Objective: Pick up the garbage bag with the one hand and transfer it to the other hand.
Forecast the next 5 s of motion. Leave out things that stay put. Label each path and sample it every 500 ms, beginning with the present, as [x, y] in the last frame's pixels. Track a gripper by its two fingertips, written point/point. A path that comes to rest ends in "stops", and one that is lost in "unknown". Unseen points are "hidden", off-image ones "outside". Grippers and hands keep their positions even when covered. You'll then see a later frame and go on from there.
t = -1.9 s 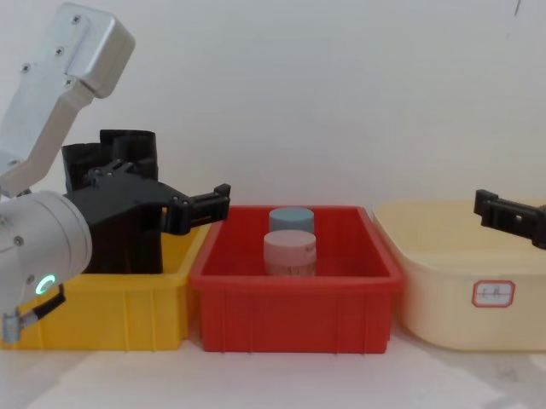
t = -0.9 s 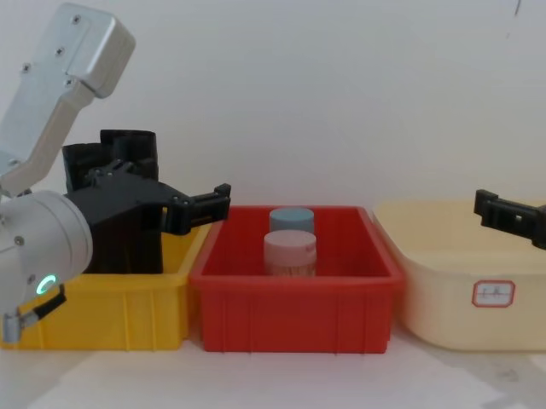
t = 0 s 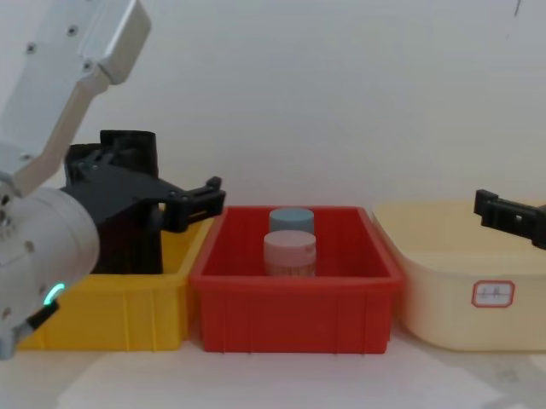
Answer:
black garbage bag roll: [96, 228] [96, 228] [96, 228] [96, 228] [96, 228] [105, 209] [125, 168] [182, 105] [256, 68] [343, 55] [361, 76]
robot's left gripper: [138, 154]/[219, 184] [54, 154]/[140, 183] [29, 170]/[113, 195] [47, 174]/[124, 194] [67, 173]/[133, 188] [92, 167]/[132, 175] [116, 109]/[151, 116] [171, 40]/[208, 47] outside outside [363, 6]/[403, 4]

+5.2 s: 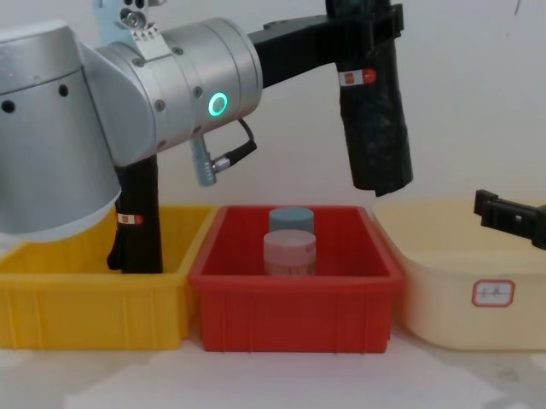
black garbage bag roll: [369, 85] [363, 93] [361, 95] [360, 96] [360, 97] [360, 97] [360, 97] [365, 94] [385, 87] [447, 91] [499, 136]
robot's left gripper: [358, 14]/[398, 12] [351, 24]/[391, 23] [350, 26]/[390, 25] [349, 27]/[389, 26] [349, 28]/[389, 26] [349, 27]/[389, 26] [349, 27]/[389, 26] [346, 27]/[392, 26] [330, 28]/[411, 25] stops
robot's right gripper: [478, 197]/outside [458, 184]/[533, 166] [408, 159]/[477, 133] [371, 141]/[437, 116] [340, 141]/[405, 116] [317, 148]/[381, 123] [325, 141]/[365, 125] [335, 132]/[368, 121] [350, 125]/[382, 115] [414, 127]/[447, 119] [489, 142]/[523, 135]

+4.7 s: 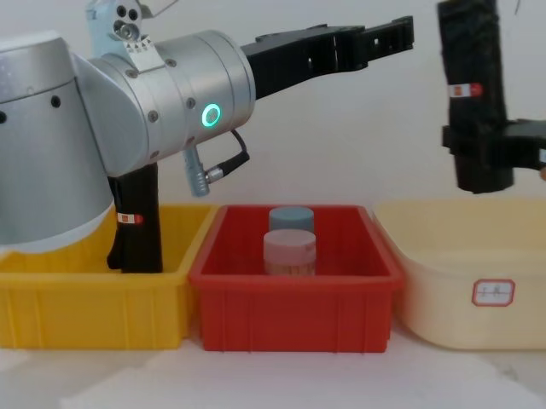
black garbage bag roll: [476, 94] [514, 165] [544, 222] stops
robot's left gripper: [329, 28]/[411, 25] [329, 28]/[411, 25] [329, 28]/[411, 25] [329, 28]/[411, 25] [329, 29]/[410, 26] [289, 16]/[370, 14] outside outside outside outside outside
robot's right gripper: [446, 132]/[480, 124] [512, 154]/outside [524, 168]/outside [526, 127]/outside [498, 54]/outside [434, 54]/[505, 44] [392, 78]/[461, 69] [332, 111]/[399, 99] [270, 166]/[335, 147] [252, 207]/[314, 184] [259, 220]/[319, 199]

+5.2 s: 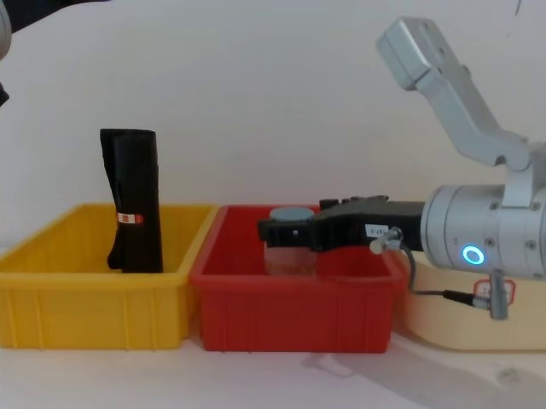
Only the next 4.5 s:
pink-lidded toothpick jar: [290, 268] [291, 266] [291, 264] [292, 262] [351, 226] [409, 190] [459, 179] [466, 251] [451, 253] [458, 255]
robot's right gripper: [260, 226]/[319, 205] [260, 240]/[317, 218] [260, 252]/[314, 229] [268, 250]/[306, 234] [300, 172]/[340, 161] [392, 107]/[433, 97] [443, 149]/[485, 138] [448, 184]/[503, 169] [440, 151]/[503, 135] [425, 113]/[491, 98]

